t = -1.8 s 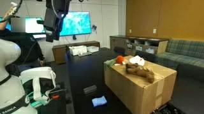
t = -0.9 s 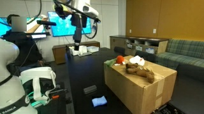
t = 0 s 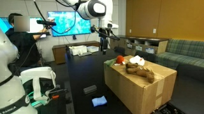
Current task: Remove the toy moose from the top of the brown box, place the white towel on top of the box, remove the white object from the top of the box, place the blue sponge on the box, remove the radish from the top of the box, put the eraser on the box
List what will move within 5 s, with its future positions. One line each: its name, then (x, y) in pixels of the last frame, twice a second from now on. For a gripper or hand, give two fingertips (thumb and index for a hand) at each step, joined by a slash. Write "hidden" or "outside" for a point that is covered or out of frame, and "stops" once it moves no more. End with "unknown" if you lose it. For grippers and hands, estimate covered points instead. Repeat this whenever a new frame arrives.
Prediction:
brown toy moose: (140, 72) (140, 72) (140, 72) (141, 72) (142, 72) (141, 73) (138, 74) (134, 76) (126, 82) (115, 91) (105, 99)
human hand on the left: (52, 21)/(55, 21) (56, 26)/(58, 26) (57, 27)/(60, 27) (58, 29)/(61, 29) (57, 28)/(60, 29) (52, 27)/(55, 27) (43, 28)/(46, 28) (33, 29)/(36, 29) (32, 31)/(35, 31) (34, 34)/(37, 34) (36, 38)/(39, 38)
gripper: (105, 55)/(102, 52) (110, 51)/(107, 49) (128, 63)/(124, 59) (139, 67)/(134, 63) (143, 73)/(138, 70) (143, 73)/(141, 72) (141, 69)/(140, 68) (136, 69)/(135, 68) (118, 91)/(118, 90) (107, 100)/(107, 99) (104, 95)/(104, 92)

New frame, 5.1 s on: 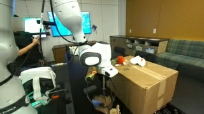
white towel: hidden hidden hidden hidden hidden hidden hidden hidden (131, 108) (131, 79) (136, 70)
human hand on the left: (36, 38)/(39, 38) (31, 39)/(34, 39) (28, 43)/(31, 44) (25, 50)/(29, 50) (25, 51)/(28, 51) (26, 50)/(29, 50) (25, 45)/(28, 45) (26, 33)/(29, 33) (35, 24)/(38, 25) (43, 26)/(46, 26) (51, 28)/(54, 28)
gripper: (104, 96)/(104, 92) (106, 105)/(106, 94) outside/(108, 107) outside outside outside outside outside outside (128, 82)/(126, 81) (130, 66)/(129, 65)

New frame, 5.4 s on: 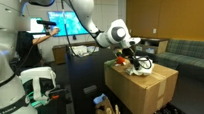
white towel: (141, 67) (148, 72) stops
white plush toy: (138, 61) (138, 61) (138, 61) (138, 61) (138, 61) (138, 61) (138, 61) (139, 62) (140, 61) (140, 59) (141, 56)
human hand on the left: (56, 29)/(60, 30) (56, 25)/(59, 26) (57, 21)/(60, 22) (61, 25)/(64, 25) (63, 25)/(65, 25) (63, 25)/(66, 25) (64, 29)/(66, 28) (64, 31)/(66, 30) outside outside outside
gripper: (138, 70)/(137, 69) (145, 76)/(143, 75) (144, 65)/(139, 63) (138, 58)/(133, 57) (139, 63)/(133, 60) (141, 59)/(133, 56) (139, 57)/(132, 54) (138, 63)/(131, 60) (139, 64)/(134, 62) (138, 63)/(137, 63) (140, 56)/(140, 56)

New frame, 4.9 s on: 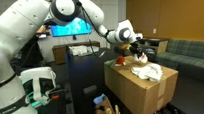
brown toy moose: (106, 109) (106, 109) (106, 109) (106, 109) (106, 109) (106, 109) (106, 109) (106, 109) (110, 111) (115, 113) (119, 113)
white plush toy: (141, 58) (140, 51) (127, 58) (106, 75) (96, 81) (86, 86) (85, 90) (89, 94) (99, 102) (106, 109) (108, 111)
blue sponge: (100, 99) (100, 99) (100, 99) (100, 99) (100, 99) (100, 99) (100, 99) (100, 99) (104, 101) (111, 104) (115, 106)
human hand on the left: outside (39, 15)/(42, 15) (29, 18)/(32, 18) (30, 29)/(33, 30) (34, 35)/(37, 35) (38, 40)/(42, 40) (41, 43)/(44, 43) (42, 46)/(45, 46) (40, 47)/(43, 48) (38, 46)/(41, 47) (37, 43)/(40, 43)
gripper: (140, 59)/(139, 59) (139, 52)/(138, 52) (126, 59)/(125, 59) (105, 75)/(105, 75) (84, 89)/(83, 88) (84, 86)/(84, 86) (81, 89)/(81, 89) (88, 93)/(88, 92) (97, 102)/(97, 101) (107, 111)/(107, 110) outside/(106, 109)

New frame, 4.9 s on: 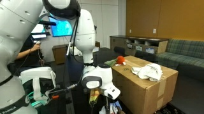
white plush toy: (108, 111) (106, 111) (106, 111) (106, 111) (106, 111) (106, 111) (106, 111) (104, 112) (103, 112) (102, 112) (101, 113)
blue sponge: (115, 106) (115, 107) (115, 107) (115, 107) (115, 107) (115, 108) (115, 108) (115, 108) (115, 108) (115, 108) (106, 107)
human hand on the left: (37, 44)/(40, 44) (37, 40)/(40, 40) (42, 41)/(45, 41) (44, 43)/(47, 42) (46, 45)/(49, 44) (46, 47)/(49, 45) (45, 48)/(48, 47) (44, 50)/(47, 48) (43, 48)/(46, 47) (42, 47)/(45, 46) (40, 42)/(43, 41)
gripper: outside/(107, 110) (104, 113)/(102, 103) (98, 102)/(95, 94) (96, 96)/(92, 89) (99, 96)/(94, 90) (104, 99)/(98, 93) (110, 103)/(103, 97) (111, 111)/(105, 104) (111, 110)/(108, 107) (107, 107)/(107, 107) (93, 104)/(93, 103)

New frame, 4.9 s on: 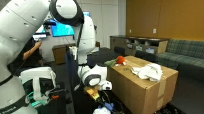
human hand on the left: (39, 42)/(42, 42) (41, 40)/(44, 40) (43, 42)/(47, 42) (43, 45)/(46, 45) (43, 45)/(46, 45) (43, 46)/(46, 46) (43, 48)/(46, 48) (44, 49)/(47, 50) (43, 50)/(46, 51) (43, 48)/(46, 48) (41, 44)/(44, 45)
gripper: (98, 106)/(98, 105) (85, 94)/(84, 94) (95, 93)/(93, 90) (105, 101)/(101, 93) (103, 107)/(102, 99) (101, 107)/(101, 99) (100, 107)/(101, 98) (102, 109)/(104, 101) (104, 112)/(106, 103) (105, 112)/(106, 104) (105, 109)/(105, 103)

